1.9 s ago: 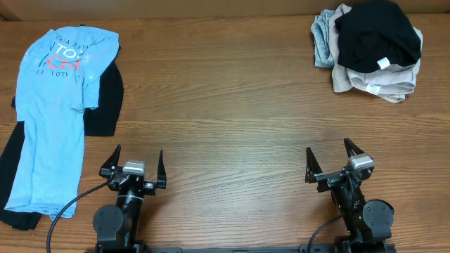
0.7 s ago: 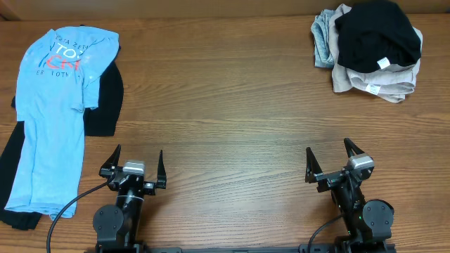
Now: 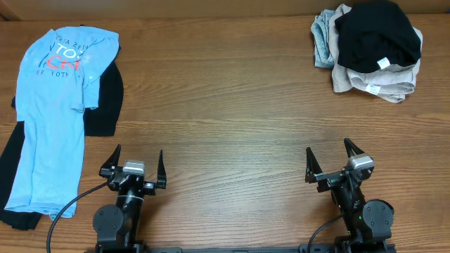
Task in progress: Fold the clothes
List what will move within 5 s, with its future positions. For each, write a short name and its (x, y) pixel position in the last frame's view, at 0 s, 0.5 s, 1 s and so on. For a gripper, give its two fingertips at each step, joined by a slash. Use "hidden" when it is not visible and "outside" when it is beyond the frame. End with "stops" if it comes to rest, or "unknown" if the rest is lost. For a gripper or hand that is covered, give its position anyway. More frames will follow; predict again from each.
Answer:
robot's left gripper: (121, 146)/(160, 151) (121, 146)/(160, 151) (120, 147)/(159, 151) (95, 138)/(141, 138) (79, 94)/(129, 97) (94, 78)/(139, 82) (94, 82)/(133, 88) (60, 93)/(96, 91) (65, 101)/(91, 99) (71, 101)/(88, 100) (70, 96)/(85, 95)
robot's right gripper: (308, 148)/(344, 139) (308, 148)/(344, 139) (312, 145)/(349, 136) (333, 144)/(380, 131) (343, 132)/(394, 118) (311, 76)/(351, 69) (278, 89)/(302, 87) (279, 94)/(299, 92) stops

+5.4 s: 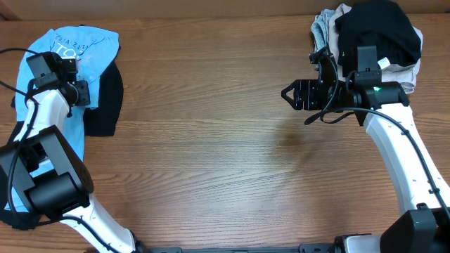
light blue printed t-shirt: (56, 117) (56, 117) (70, 111) (96, 101) (155, 81) (213, 69) (200, 80) (165, 102) (187, 98) (210, 95) (224, 93)
robot's left gripper: (71, 95)/(84, 94) (81, 100)/(81, 99) (87, 76)/(87, 76) (127, 44)/(127, 44) (179, 16)/(179, 16) (217, 10)/(217, 10) (174, 24)/(174, 24) (180, 26)/(180, 26) (230, 18)/(265, 28) (140, 19)/(186, 24) (105, 92)/(154, 85)
robot's right gripper: (282, 95)/(301, 94) (283, 95)/(301, 94) (284, 94)/(300, 93) (302, 84)/(320, 83) (327, 90)/(346, 91) (330, 113)/(348, 116) (331, 114)/(349, 117) (332, 112)/(350, 115) (333, 110)/(352, 113) (329, 106)/(346, 109) (306, 109)/(323, 111)

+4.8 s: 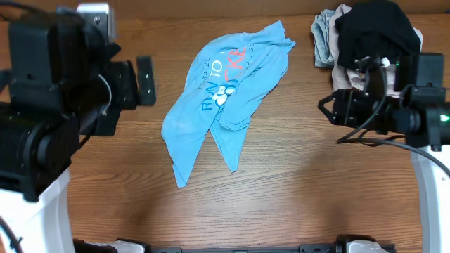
robot's left gripper: (96, 73)/(149, 70) (127, 116)/(167, 109) (147, 140)/(165, 134) (158, 149)/(174, 144) (168, 156)/(181, 153) (168, 155)/(171, 154) (161, 139)/(165, 138) (161, 147)/(173, 146) (164, 151)/(172, 151) (168, 151)/(168, 151) (162, 91)/(162, 91)
robot's right gripper: (317, 105)/(334, 107) (307, 112)/(325, 115) (305, 112)/(324, 116) (305, 111)/(323, 115) (305, 110)/(323, 114) (305, 110)/(323, 114) (304, 111)/(323, 115) (304, 111)/(323, 115) (304, 110)/(323, 114) (304, 110)/(322, 114) (301, 105)/(316, 108)

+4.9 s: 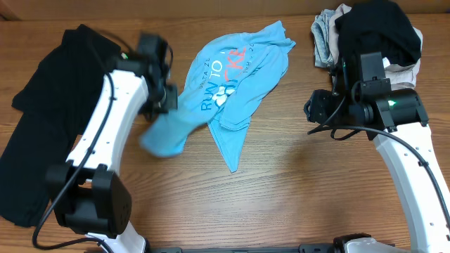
light blue printed t-shirt: (221, 90) (225, 79) (225, 80) (214, 81) (208, 86) (220, 99) stops
robot's left gripper: (164, 107)/(164, 107) (153, 50)/(153, 50) (143, 50)/(143, 50) (123, 48)/(123, 48) (106, 42)/(106, 42) (92, 46)/(92, 46) (104, 60)/(104, 60) (113, 62)/(114, 62) stops
robot's right gripper: (305, 108)/(320, 112) (251, 96)/(273, 95) (214, 119)/(235, 117) (234, 124)/(235, 124) (295, 109)/(295, 109) (351, 102)/(351, 102) (340, 84)/(341, 84) (325, 81)/(337, 85) (294, 133)/(307, 136) (287, 164)/(299, 169) (295, 164)/(295, 164)

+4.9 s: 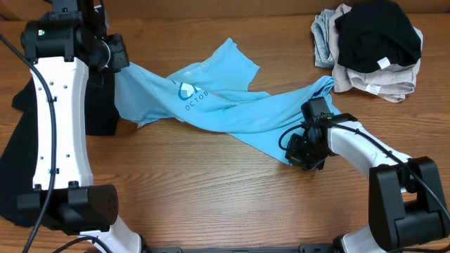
light blue printed t-shirt: (221, 103) (225, 95) (228, 86) (229, 99) (239, 115) (246, 121) (252, 124) stops
robot's left gripper: (116, 64)/(116, 64) (107, 50)/(107, 50) (86, 25)/(86, 24) (55, 33)/(56, 33) (105, 52)/(105, 52) (154, 71)/(154, 71) (151, 63)/(174, 62) (154, 82)/(184, 80) (162, 99)/(188, 94) (165, 104)/(185, 97) (168, 107)/(178, 104)
robot's right gripper: (292, 162)/(292, 162) (334, 122)/(334, 122) (386, 99)/(386, 100) (436, 100)/(436, 100) (406, 96)/(406, 96) (381, 101)/(381, 102) (377, 101)/(378, 101) stops

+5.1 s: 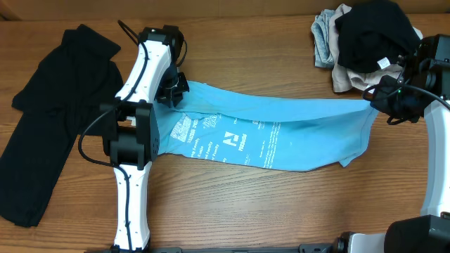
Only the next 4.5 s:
light blue printed t-shirt: (252, 126) (252, 125) (229, 84) (216, 85) (206, 161) (224, 162) (230, 132) (229, 122) (229, 132) (229, 133)
robot's left gripper: (171, 105)/(174, 104) (162, 84)/(162, 84) outside outside outside (10, 46)/(11, 45) (95, 25)/(95, 24) (130, 44)/(130, 44) (136, 71)/(136, 71) (124, 100)/(150, 98)
robot's right gripper: (376, 103)/(378, 104) (378, 100)/(378, 100) (386, 81)/(387, 81) outside outside outside (372, 45)/(372, 45) (338, 54)/(338, 54) (336, 78)/(336, 78) (324, 94)/(337, 98)

